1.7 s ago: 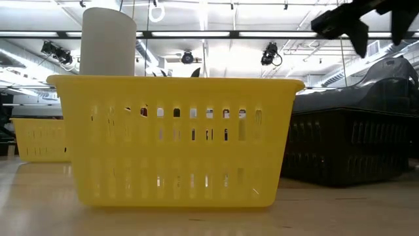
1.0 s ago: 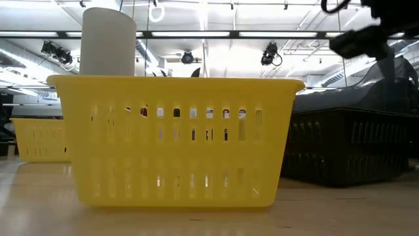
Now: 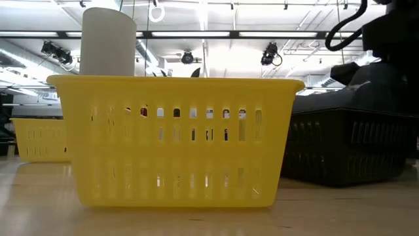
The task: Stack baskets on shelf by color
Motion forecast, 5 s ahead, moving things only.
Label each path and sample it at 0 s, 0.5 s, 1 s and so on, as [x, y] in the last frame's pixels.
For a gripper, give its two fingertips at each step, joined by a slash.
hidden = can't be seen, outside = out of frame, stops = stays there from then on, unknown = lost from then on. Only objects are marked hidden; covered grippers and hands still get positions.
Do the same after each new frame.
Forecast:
translucent grey plastic bin: [346, 123] [337, 75] [326, 31] [330, 37] [330, 49] [334, 61] [336, 69] stops
robot's right gripper: [408, 128]/[405, 128] [403, 79]/[400, 80] outside [363, 21]/[361, 22] [356, 57]/[355, 58] [352, 68]/[351, 69] [351, 69]/[350, 70] [351, 69]/[346, 70] [354, 68]/[348, 69] [359, 60]/[351, 61] [345, 38]/[341, 39]

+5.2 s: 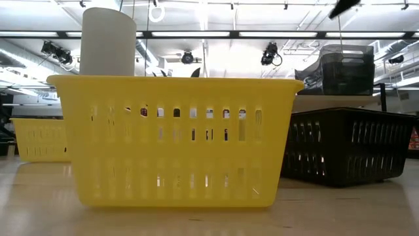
yellow plastic basket: [175, 140] [175, 140] [175, 140] [175, 140] [175, 140] [175, 140] [175, 140] [176, 141] [85, 52] [44, 59] [58, 86]
robot's left gripper: outside outside outside outside [191, 68]/[191, 67] [202, 93]/[200, 81] [193, 140]/[192, 137] [197, 141]/[197, 141] [142, 81]/[142, 80] [69, 78]/[69, 77] [90, 91]/[89, 91]
robot's right gripper: [330, 16]/[328, 20] outside/[306, 5] outside/[302, 13] outside/[310, 8] outside outside outside outside outside outside outside

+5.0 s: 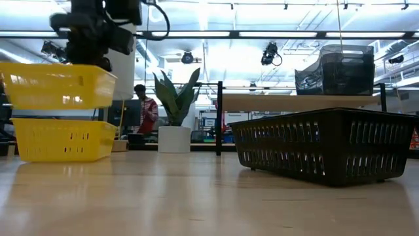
yellow plastic basket: [58, 86] [67, 106] [73, 135] stops
yellow plastic basket: [64, 140] [64, 140] [73, 139] stops
yellow plastic basket: hidden hidden hidden hidden hidden [1, 123] [6, 82] [43, 65] [69, 93] [71, 122] [71, 131]
robot's left gripper: [90, 91]/[89, 91] [93, 105]/[93, 104] [94, 110]/[93, 106] [37, 77]/[24, 63] outside outside outside [62, 75]/[62, 75] [92, 100]/[92, 100] [86, 117]/[84, 115] [115, 89]/[117, 81]
robot's right gripper: outside outside outside outside outside outside outside outside outside outside [340, 12]/[329, 30]

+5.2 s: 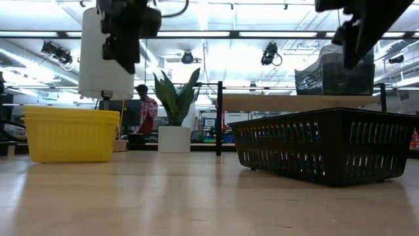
black plastic basket: [325, 146] [325, 146] [325, 146] [324, 142] [321, 125] [348, 104] [381, 82] [400, 91] [409, 119] [403, 138] [403, 141]
black plastic basket: hidden hidden hidden hidden hidden hidden hidden hidden [414, 141] [404, 146] [404, 146]
robot's left gripper: [133, 72]/[138, 61] [151, 46]/[156, 29] [115, 9]/outside outside outside outside outside stops
robot's right gripper: [359, 53]/[346, 68] [293, 72]/[291, 86] [270, 101]/[261, 110] [279, 137]/[264, 140] [277, 141]/[277, 141] [315, 74]/[314, 75] [397, 76]/[397, 76] outside outside outside outside

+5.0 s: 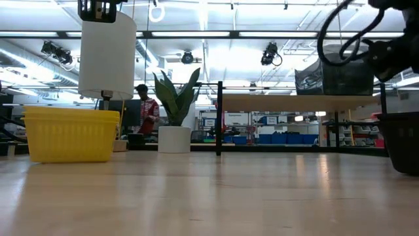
black plastic basket: [403, 141] [401, 141] [398, 141] [391, 141] [385, 142] stops
black plastic basket: [404, 146] [401, 146] [398, 146] [391, 146] [385, 146] stops
robot's left gripper: outside outside outside [125, 0]/outside [128, 3]/outside [130, 5]/outside stops

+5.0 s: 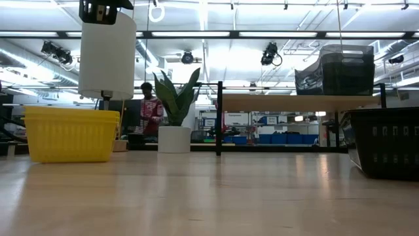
black plastic basket: [385, 142] [385, 142] [386, 142] [388, 142] [389, 141] [390, 141] [381, 136] [337, 112] [293, 88] [250, 59] [249, 56]
black plastic basket: [385, 146] [385, 146] [386, 146] [388, 146] [389, 146] [390, 146] [381, 141] [338, 117] [294, 92] [249, 62] [248, 58]
black plastic basket: hidden hidden hidden hidden [394, 99] [392, 117] [381, 130] [337, 107] [293, 84] [250, 55] [249, 53]
robot's left gripper: [130, 7]/outside [132, 9]/outside [137, 13]/outside [137, 12]/outside [133, 7]/outside outside [134, 3]/outside [136, 4]/outside [153, 19]/[159, 2] [163, 27]/[162, 19] [169, 30]/[167, 26]
robot's right gripper: outside outside [407, 51]/[406, 51] [358, 67]/[357, 67] [374, 97]/[373, 98] [383, 97]/[360, 100] [379, 115]/[352, 116] [371, 142]/[360, 142] [345, 132]/[344, 133] [263, 73]/[264, 74] [261, 56]/[263, 57]

